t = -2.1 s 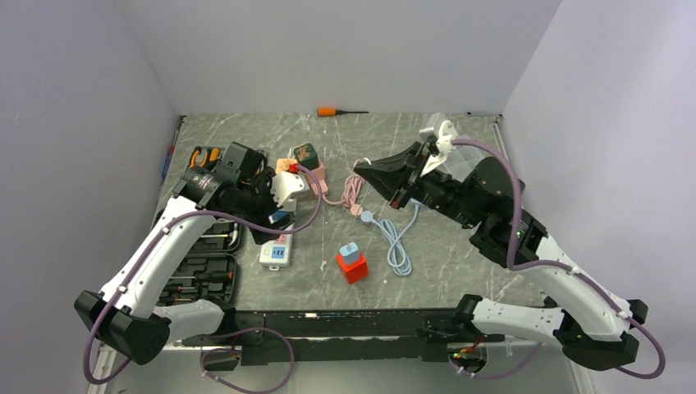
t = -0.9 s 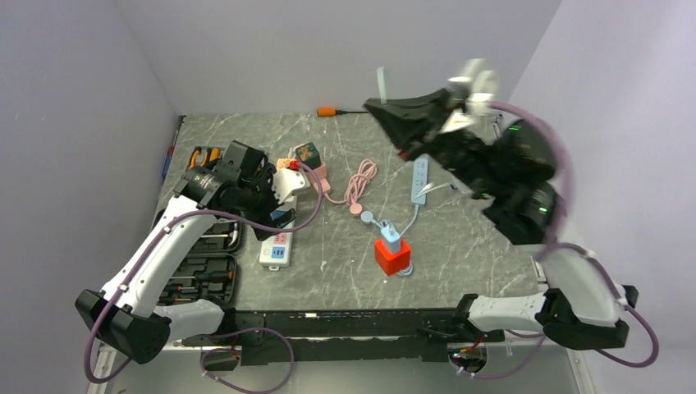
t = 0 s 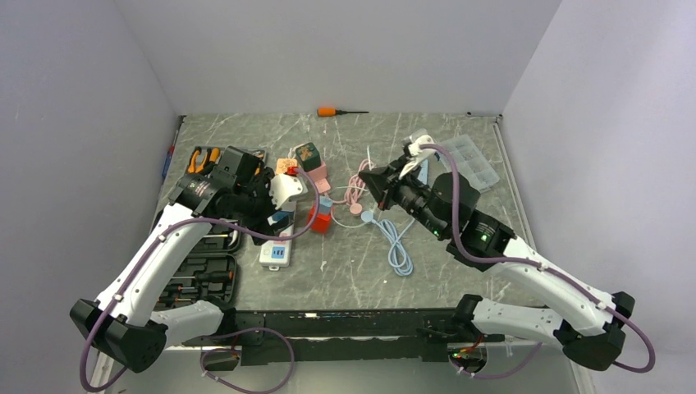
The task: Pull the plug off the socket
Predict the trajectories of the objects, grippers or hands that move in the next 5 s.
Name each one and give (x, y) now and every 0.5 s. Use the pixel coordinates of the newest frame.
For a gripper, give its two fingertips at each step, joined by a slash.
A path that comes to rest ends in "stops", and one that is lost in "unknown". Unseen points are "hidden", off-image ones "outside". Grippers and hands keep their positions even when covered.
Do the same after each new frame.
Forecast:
red cube socket: (320, 221) (345, 225) (345, 225) (345, 225) (344, 229) (346, 245) (349, 264) (348, 262) (349, 262) (350, 263) (345, 267)
light blue charger plug: (324, 205) (363, 228) (363, 229) (363, 229) (363, 229) (364, 239) (365, 251) hidden hidden hidden hidden
robot's right gripper: (361, 171)/(361, 171) (382, 180)/(410, 177) (392, 203)/(421, 208) (355, 205)/(378, 207) (330, 207)/(351, 206) (323, 233)/(339, 230) (327, 244)/(346, 234) (349, 283)/(349, 283) (350, 286)/(350, 286) (371, 266)/(372, 266) (365, 247)/(365, 247)

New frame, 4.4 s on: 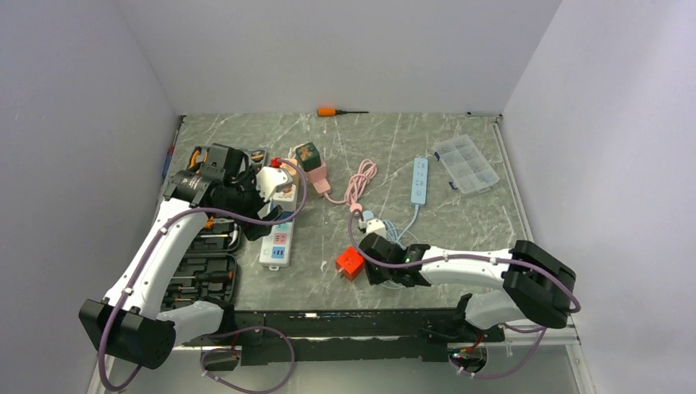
red cube socket: (350, 262) (346, 267) (341, 271) (340, 273) (340, 274) (340, 275) (340, 274) (339, 271) stops
robot's left gripper: (253, 205)/(270, 232) (252, 207)/(269, 234) (252, 209)/(268, 236) (256, 211)/(271, 238) (257, 212)/(272, 238) (257, 212)/(272, 239) (262, 218)/(271, 253) (298, 239)/(289, 277) (323, 239)/(310, 275) (326, 248)/(318, 269) (328, 248)/(322, 266)
robot's right gripper: (369, 272)/(369, 272) (367, 247)/(368, 247) (336, 244)/(345, 238) (338, 254)/(367, 239) (334, 266)/(362, 249) (329, 276)/(352, 258) (331, 277)/(346, 262) (333, 276)/(343, 255) (328, 273)/(336, 250) stops

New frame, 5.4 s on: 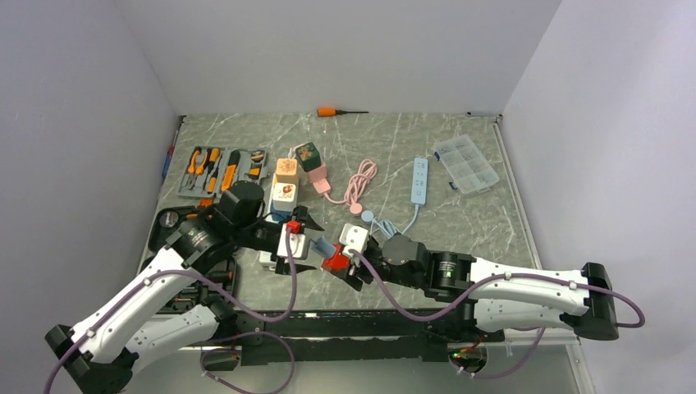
red cube socket: (338, 261) (336, 259) (334, 260) (338, 257) (336, 255) (335, 253) (339, 249) (377, 246) (430, 231) (433, 251) (428, 247)
light blue charger plug: (323, 248) (323, 247) (322, 249) (323, 248) (322, 248) (322, 245) (324, 241) (305, 207) (314, 204) (319, 208) (320, 206)
robot's left gripper: (324, 231)/(318, 267) (330, 232)/(321, 267) (327, 246)/(324, 257) (327, 246)/(324, 257) (327, 245)/(324, 256) (325, 245)/(322, 256) (327, 239)/(324, 251) (307, 206)/(305, 216) (316, 201)/(314, 213) (324, 206)/(322, 218) (326, 205)/(324, 217)
robot's right gripper: (331, 270)/(340, 245) (329, 268)/(338, 243) (329, 268)/(337, 242) (333, 278)/(344, 239) (326, 267)/(337, 229) (322, 268)/(326, 242) (327, 263)/(333, 239) (359, 254)/(374, 238) (424, 224)/(442, 235) (426, 241)/(449, 258) (389, 215)/(420, 216)

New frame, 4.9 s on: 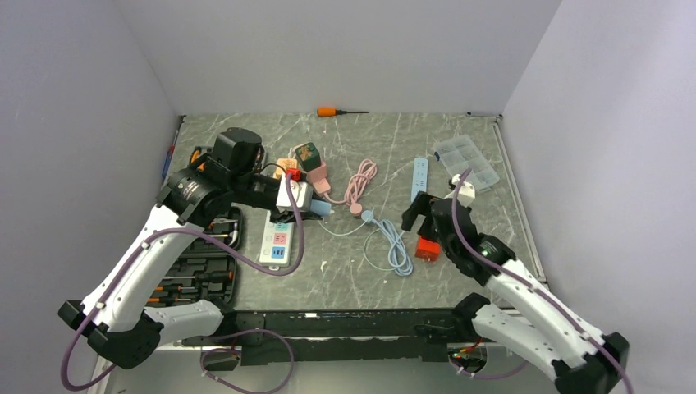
light blue charger plug: (320, 207) (320, 205) (320, 204) (322, 201) (322, 200) (322, 200) (331, 196) (376, 177) (416, 195) (428, 202) (426, 213)
robot's left gripper: (326, 205)/(323, 217) (326, 202)/(324, 214) (326, 201)/(323, 214) (328, 197)/(326, 210) (328, 197)/(326, 210) (328, 197)/(326, 210) (333, 196)/(331, 209) (382, 168)/(380, 180) (423, 189)/(420, 199) (426, 202)/(427, 210) (423, 213)/(425, 219)
robot's right gripper: (405, 214)/(435, 223) (373, 233)/(403, 222) (380, 208)/(380, 207) (417, 153)/(443, 155) (377, 224)/(405, 215) (368, 212)/(380, 207) (393, 165)/(393, 165) (464, 150)/(465, 150) (476, 176)/(477, 176) (457, 208)/(472, 219) (449, 222)/(470, 241)

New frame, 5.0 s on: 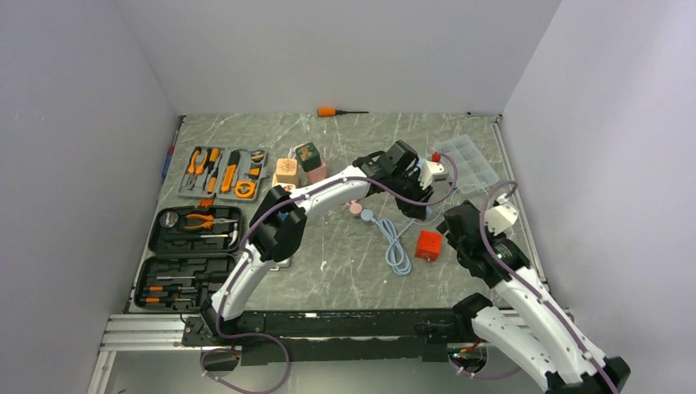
light blue charger plug: (426, 213) (420, 222) (413, 232) stops
pink power strip: (315, 174) (315, 174) (315, 174) (315, 174) (315, 174) (318, 173) (327, 171) stops
dark green cube adapter: (308, 156) (308, 156) (308, 156) (308, 156) (309, 156) (313, 157) (325, 156) stops
coiled pink cable: (360, 183) (360, 183) (360, 183) (360, 184) (359, 186) (362, 189) (378, 194) (386, 195) stops
robot's left gripper: (423, 213)/(425, 219) (425, 214)/(431, 229) (397, 182)/(408, 205) (289, 138)/(311, 160) (266, 148)/(290, 166) (271, 153)/(294, 169) (267, 153)/(289, 172) (261, 166)/(283, 186) (274, 123)/(298, 142) (293, 151)/(312, 164) (295, 153)/(312, 165)
robot's right gripper: (449, 222)/(470, 241) (452, 213)/(473, 235) (442, 228)/(469, 245) (400, 209)/(429, 220) (352, 176)/(380, 179) (350, 187)/(364, 189) (388, 190)/(392, 191) (384, 179)/(408, 184) (367, 174)/(386, 177) (364, 181)/(379, 183) (369, 187)/(380, 190)

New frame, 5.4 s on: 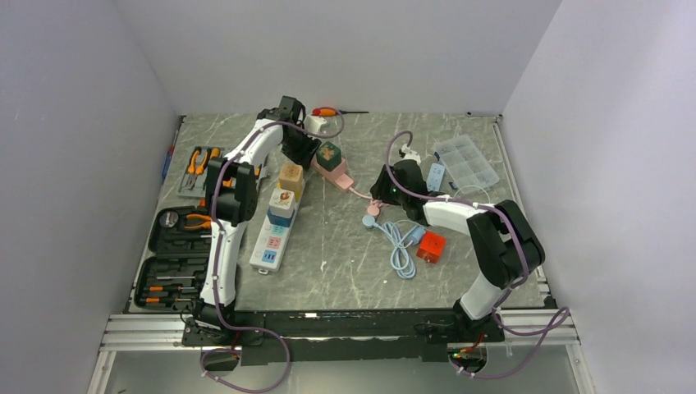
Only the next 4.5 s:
white power strip with cube adapters: (277, 224) (277, 225) (276, 227) (276, 232) (275, 236) stops
pink power strip: (332, 172) (335, 177) (338, 181) (340, 184) stops
dark green cube adapter: (329, 158) (333, 165) (336, 174) (337, 189) (337, 204) stops
robot's left gripper: (300, 162)/(309, 170) (304, 163)/(304, 163) (312, 170)/(313, 171) (315, 171)/(316, 172) (316, 175)/(316, 175) (316, 176)/(317, 176) (317, 176)/(317, 176) (319, 170)/(322, 178) (319, 164)/(325, 180) (324, 178)/(325, 181)
robot's right gripper: (372, 190)/(382, 193) (377, 188)/(387, 190) (378, 160)/(390, 164) (355, 161)/(366, 163) (328, 174)/(338, 168) (327, 176)/(331, 172) stops

